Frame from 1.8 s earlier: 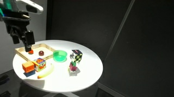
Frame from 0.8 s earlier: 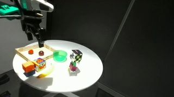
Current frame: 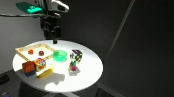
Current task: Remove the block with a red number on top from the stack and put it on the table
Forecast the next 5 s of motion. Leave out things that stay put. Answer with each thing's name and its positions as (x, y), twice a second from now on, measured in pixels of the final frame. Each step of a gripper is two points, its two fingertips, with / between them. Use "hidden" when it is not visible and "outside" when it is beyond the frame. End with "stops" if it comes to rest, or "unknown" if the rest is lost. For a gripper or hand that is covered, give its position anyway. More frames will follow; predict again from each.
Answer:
gripper: (55, 44)/(46, 37) (61, 44)/(54, 38) (64, 46)/(58, 40) (68, 48)/(63, 42) (73, 49)/(68, 44) (77, 50)/(72, 45) (79, 52)/(74, 47) (79, 53)/(74, 49) (79, 54)/(74, 50) (78, 55)/(74, 51) (77, 55)/(74, 52)

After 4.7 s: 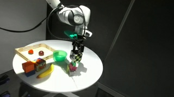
checkered soft block with red number: (76, 56) (76, 56) (74, 54) (72, 51) (69, 50) (64, 53) (59, 56) (56, 58) (54, 60) (55, 63) (56, 65)
gripper: (78, 56)/(74, 51) (77, 55)/(75, 53) (76, 53)/(75, 51) (74, 48)/(73, 47) (70, 48)/(68, 47) (65, 51)/(63, 50) (61, 54)/(59, 53) (58, 56)/(55, 55) (56, 57)/(53, 56) (57, 60)/(55, 60) (58, 62)/(56, 62)

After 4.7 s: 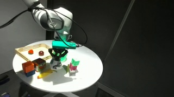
checkered soft block with red number: (56, 64) (55, 66) (55, 67) (55, 69) (57, 71) (59, 74) (58, 75) stops
gripper: (58, 61)/(55, 61) (58, 62)/(55, 62) (57, 62)/(55, 63) (57, 66)/(55, 66) (59, 68)/(57, 68) (60, 71)/(58, 71) (63, 72)/(55, 73) (65, 71)/(53, 72) (64, 71)/(53, 70) (63, 71)/(52, 68) (62, 68)/(52, 64)

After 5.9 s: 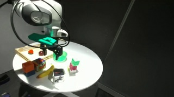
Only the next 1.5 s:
gripper: (56, 59)/(46, 55) (51, 57)/(39, 52) (45, 55)/(32, 50) (41, 52)/(27, 48)

